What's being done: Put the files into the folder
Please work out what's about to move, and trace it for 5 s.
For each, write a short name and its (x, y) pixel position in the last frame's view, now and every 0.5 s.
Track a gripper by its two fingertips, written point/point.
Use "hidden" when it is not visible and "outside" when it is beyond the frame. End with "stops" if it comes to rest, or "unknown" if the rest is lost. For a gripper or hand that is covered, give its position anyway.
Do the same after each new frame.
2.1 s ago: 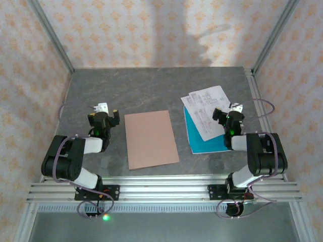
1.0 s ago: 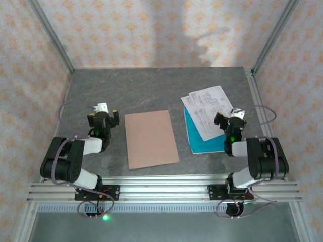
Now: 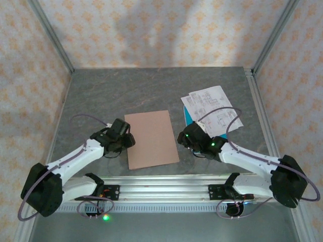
brown folder: (150, 139) (152, 134) stops
robot's left gripper: (123, 144)/(131, 141) (128, 145)/(129, 144) (128, 142)/(128, 142) (126, 142)/(128, 141) (136, 156)/(145, 149) (143, 160)/(149, 150) (142, 160)/(148, 149) (140, 159)/(145, 149) (142, 159)/(148, 148) (141, 162)/(147, 151) (141, 159)/(145, 152)
robot's right gripper: (181, 137)/(189, 140) (177, 137)/(184, 139) (173, 134)/(180, 138) (169, 131)/(178, 136) (169, 132)/(176, 137) (169, 133)/(176, 138) (169, 135)/(176, 140) stops

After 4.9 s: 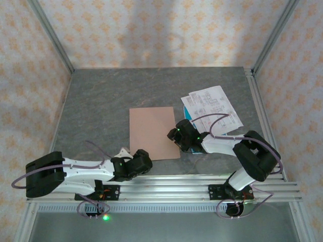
brown folder: (154, 133) (154, 131) (154, 129) (154, 127) (155, 127) (156, 127) (157, 127) (155, 127) (150, 130) (147, 134) (139, 134)
robot's left gripper: (140, 161)/(145, 153) (140, 155)/(142, 150) (142, 152)/(143, 148) (145, 146)/(145, 146) (147, 147)/(147, 147) (154, 144)/(167, 142) (157, 139)/(169, 147) (164, 139)/(164, 139) (152, 141)/(152, 142) (138, 141)/(139, 141) (99, 151)/(104, 148)
robot's right gripper: (170, 136)/(177, 142) (170, 136)/(177, 142) (168, 135)/(176, 141) (168, 134)/(175, 141) (173, 137)/(174, 138) (173, 131)/(173, 131) (173, 129)/(173, 129) (171, 126)/(173, 128) (180, 126)/(184, 132) (167, 139)/(168, 140) (170, 140)/(170, 140)

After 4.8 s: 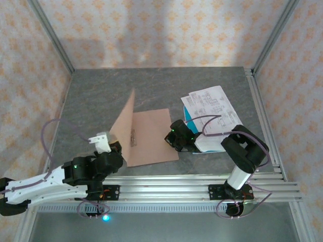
brown folder: (144, 135) (131, 133) (134, 134) (135, 135) (135, 135) (135, 135) (135, 135) (136, 133) (141, 131) (146, 130) (149, 130)
white printed sheet: (215, 110) (215, 110) (215, 110) (215, 110) (215, 110) (215, 110) (215, 110) (215, 111) (212, 112) (204, 114) (198, 114)
white printed sheet: (209, 114) (209, 114) (209, 114) (209, 114) (209, 114) (209, 114) (209, 114) (209, 114) (206, 116) (197, 118) (190, 119)
blue folder: (207, 129) (207, 129) (207, 129) (207, 129) (207, 129) (206, 129) (205, 129) (205, 129) (202, 130) (192, 132) (185, 134)
robot's left gripper: (117, 142)/(118, 141) (87, 154)/(95, 147) (116, 135)/(126, 131) (138, 135)/(148, 134) (135, 132)/(144, 131) (137, 134)/(144, 134) (136, 130)/(144, 130) (138, 132)/(144, 133) (143, 130)/(149, 130) (151, 129)/(157, 129) (151, 123)/(159, 122)
robot's right gripper: (167, 140)/(167, 140) (172, 138)/(172, 138) (174, 131)/(177, 133) (196, 135)/(200, 138) (188, 143)/(193, 144) (188, 146)/(191, 146) (189, 145)/(189, 145) (189, 144)/(189, 144) (184, 144)/(184, 144) (171, 147)/(171, 147) (168, 142)/(175, 142)

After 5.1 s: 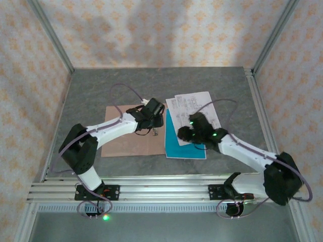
white printed sheet: (198, 114) (198, 114) (197, 115) (197, 115) (197, 116) (190, 115) (155, 123) (142, 126) stops
robot's left gripper: (151, 121)/(159, 120) (169, 132)/(177, 131) (179, 129)/(187, 127) (183, 128)/(188, 126) (185, 129)/(185, 129) (178, 125)/(178, 125) (136, 134)/(136, 134) (126, 138)/(126, 138) stops
robot's right gripper: (179, 134)/(184, 135) (198, 133)/(200, 134) (197, 134)/(198, 136) (196, 135)/(197, 136) (195, 134)/(197, 136) (195, 124)/(204, 130) (182, 130)/(192, 134) (164, 124)/(171, 128) (153, 119)/(159, 122) (151, 122)/(157, 124) (152, 123)/(159, 126)

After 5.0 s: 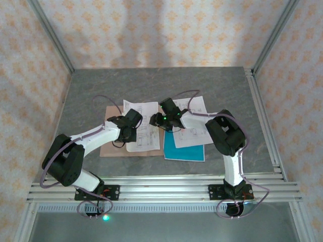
white printed sheet: (142, 127) (142, 127) (143, 127) (142, 127) (141, 126) (142, 125) (142, 125) (142, 125) (153, 118) (158, 113) (153, 124)
robot's left gripper: (127, 137)/(127, 137) (127, 137)/(127, 137) (127, 137)/(127, 137) (127, 138)/(127, 138) (127, 138)/(127, 138) (127, 137)/(127, 137) (127, 137)/(127, 137) (127, 137)/(127, 137) (111, 141)/(117, 139) (103, 150)/(105, 148) (103, 151)/(103, 151)
robot's right gripper: (152, 123)/(159, 126) (152, 124)/(159, 126) (156, 123)/(163, 125) (152, 124)/(158, 126) (149, 120)/(153, 122) (152, 131)/(156, 133) (149, 132)/(152, 134) (151, 136)/(151, 136) (162, 128)/(162, 128) (166, 126)/(166, 126) (163, 136)/(163, 136)

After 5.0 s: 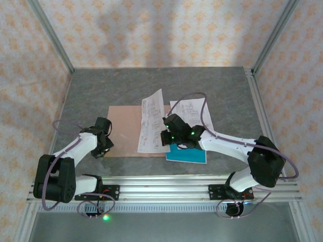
white printed sheet: (153, 124) (150, 123) (144, 124) (138, 125) (132, 126) (128, 128) (126, 128) (124, 129) stops
robot's left gripper: (103, 151)/(103, 151) (102, 150)/(102, 150) (96, 151)/(96, 151) stops
robot's right gripper: (163, 136)/(163, 136) (159, 135)/(159, 135) (155, 136)/(155, 136) (148, 135)/(148, 135) (143, 136)/(143, 136) (139, 138)/(139, 138) (138, 139)/(138, 139) (135, 139)/(135, 139) (135, 140)/(135, 140) stops

